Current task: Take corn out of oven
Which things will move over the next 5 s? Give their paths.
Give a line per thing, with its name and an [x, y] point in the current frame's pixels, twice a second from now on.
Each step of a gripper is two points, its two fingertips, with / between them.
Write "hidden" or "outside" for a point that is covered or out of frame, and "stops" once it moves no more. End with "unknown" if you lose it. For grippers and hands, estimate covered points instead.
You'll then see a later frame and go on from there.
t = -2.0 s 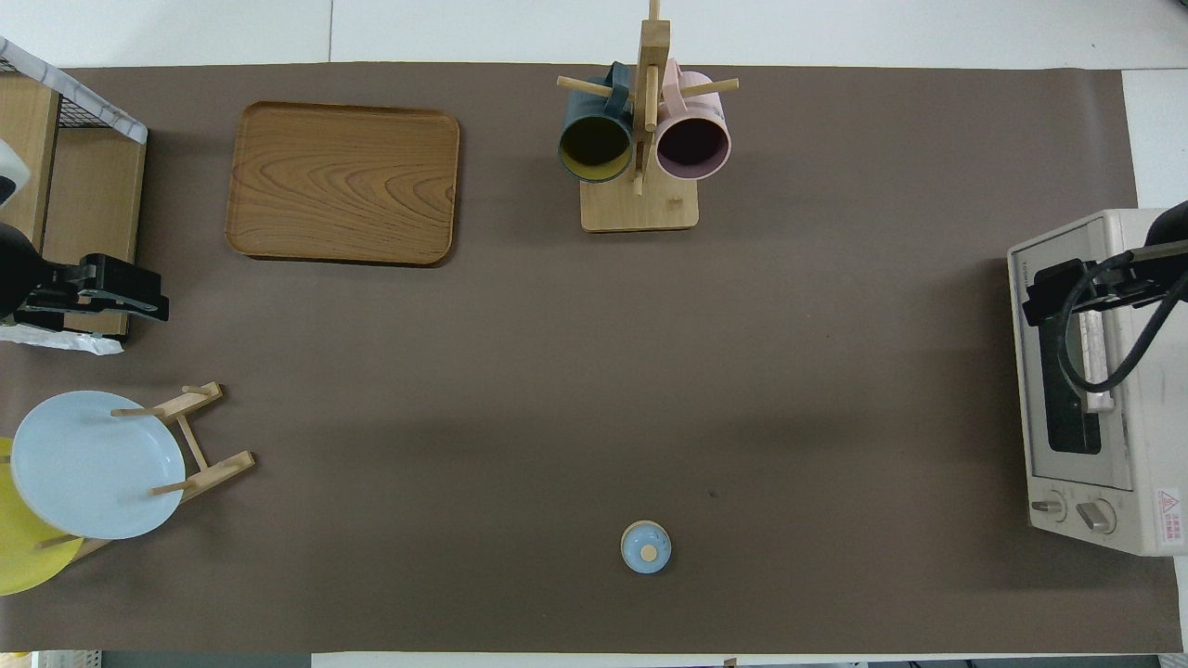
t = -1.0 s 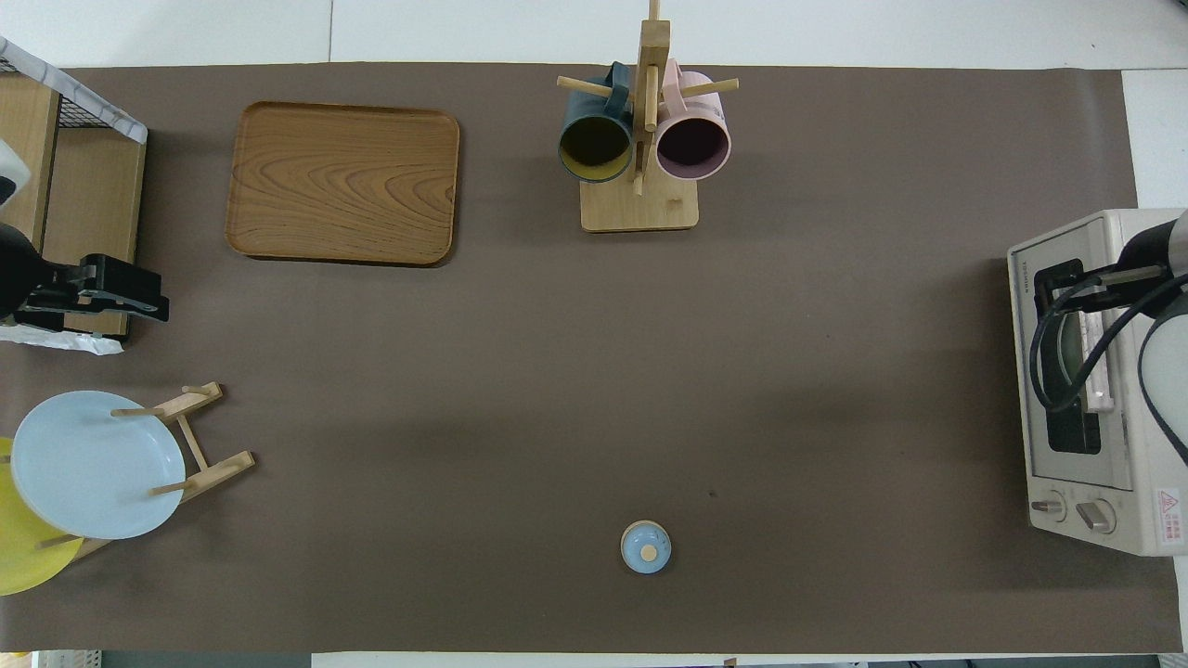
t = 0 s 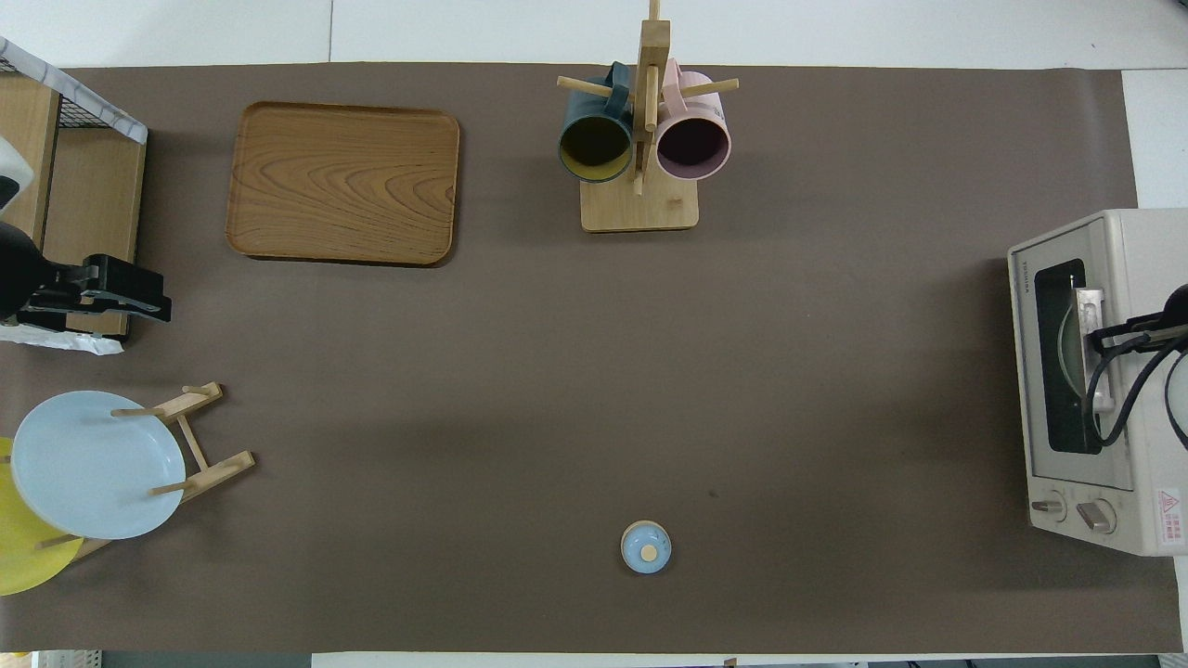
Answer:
toaster oven door: [1071, 356] [1062, 356] [1010, 358] [981, 361] [965, 364] stops
pale green plate: [1125, 349] [1125, 349] hidden hidden hidden [1095, 349] hidden [1056, 341] [1056, 341] [1045, 340] [962, 330]
robot's right gripper: [1103, 338]/[1102, 338] [1087, 337]/[1086, 337] [981, 339]/[980, 339] [915, 338]/[914, 338] [889, 342]/[889, 342] [839, 336]/[838, 336] [966, 336]/[945, 337] [1007, 347]/[978, 347] [1007, 354]/[980, 355] [991, 354]/[989, 354] [898, 345]/[895, 345]

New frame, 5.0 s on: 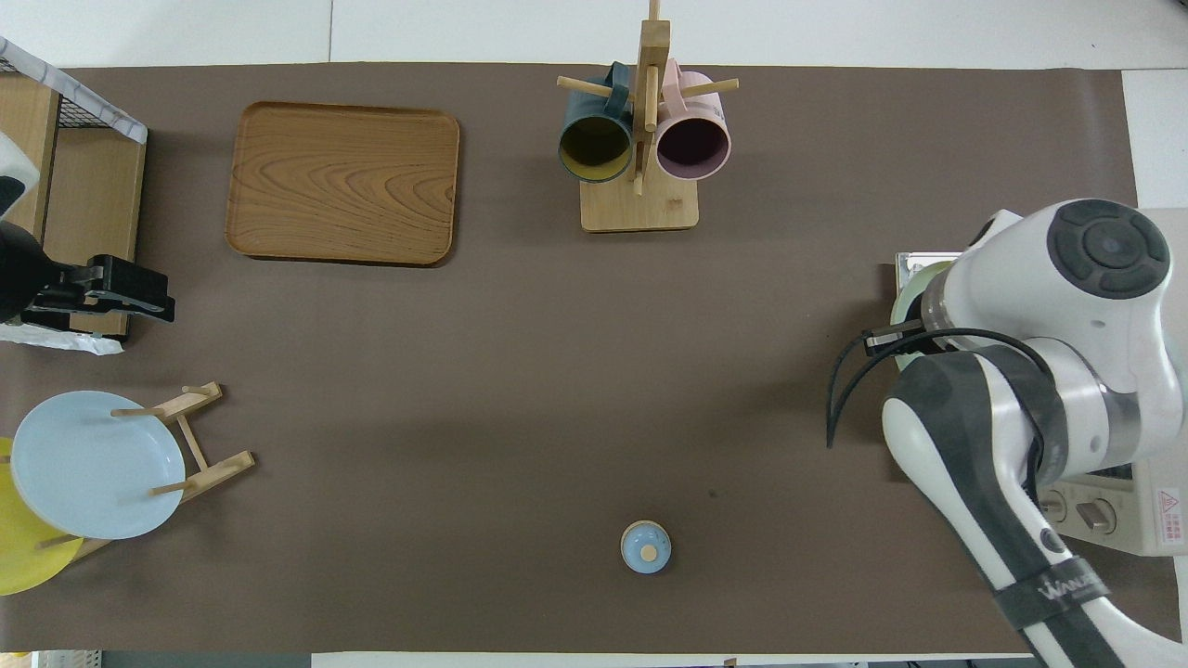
toaster oven door: [965, 364] [965, 364] [965, 364] [965, 364] [965, 364] [965, 364] [965, 364] [965, 364] [975, 362] [1014, 358] [1071, 356]
pale green plate: [962, 330] [835, 341] [687, 366] [646, 364] stops
yellow corn cob: hidden hidden [709, 373] [666, 369] hidden [657, 371] stops
robot's left gripper: [162, 307]/[62, 317] [159, 293]/[60, 303] [157, 287]/[58, 297] [158, 279]/[59, 289] [170, 274]/[72, 284] [355, 301]/[268, 302] [579, 327]/[504, 332] [656, 319]/[587, 321] [677, 335]/[611, 333] [685, 356]/[620, 352] [669, 351]/[632, 350]
robot's right gripper: [898, 345]/[895, 345] [741, 352]/[738, 353] [607, 379]/[604, 380] [585, 363]/[571, 363] [636, 349]/[626, 349] [812, 356]/[812, 356] [887, 377]/[887, 377] [894, 380]/[893, 380] [909, 374]/[909, 374] [1061, 338]/[1061, 339] [1114, 339]/[1113, 340]

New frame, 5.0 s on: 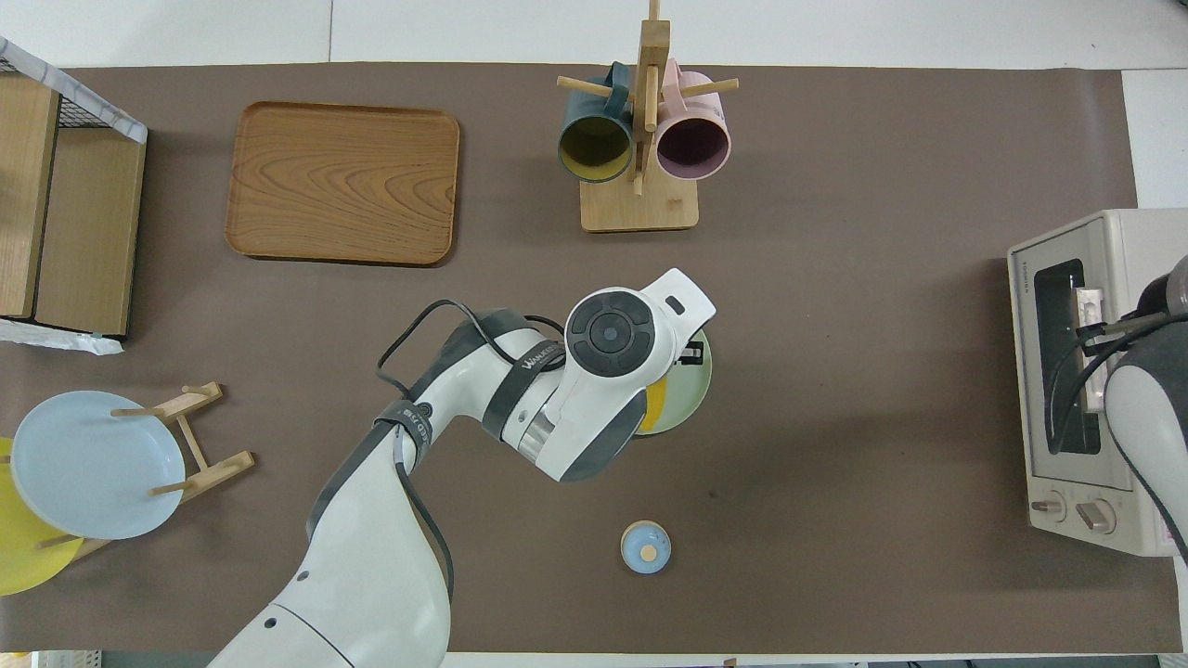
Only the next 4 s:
yellow corn cob: [655, 366] [571, 312] [330, 206] [337, 171] stops
robot's left gripper: [669, 351]/[632, 350] [554, 281]/[512, 285] [352, 196]/[313, 202] [350, 147]/[316, 152] [361, 148]/[318, 153] [293, 122]/[221, 131] [143, 196]/[46, 212] [94, 291]/outside [108, 311]/[8, 330]
robot's right gripper: [1114, 339]/[1113, 340] [1078, 332]/[1065, 334] [1098, 330]/[1036, 342] [1114, 325]/[1018, 343] stops

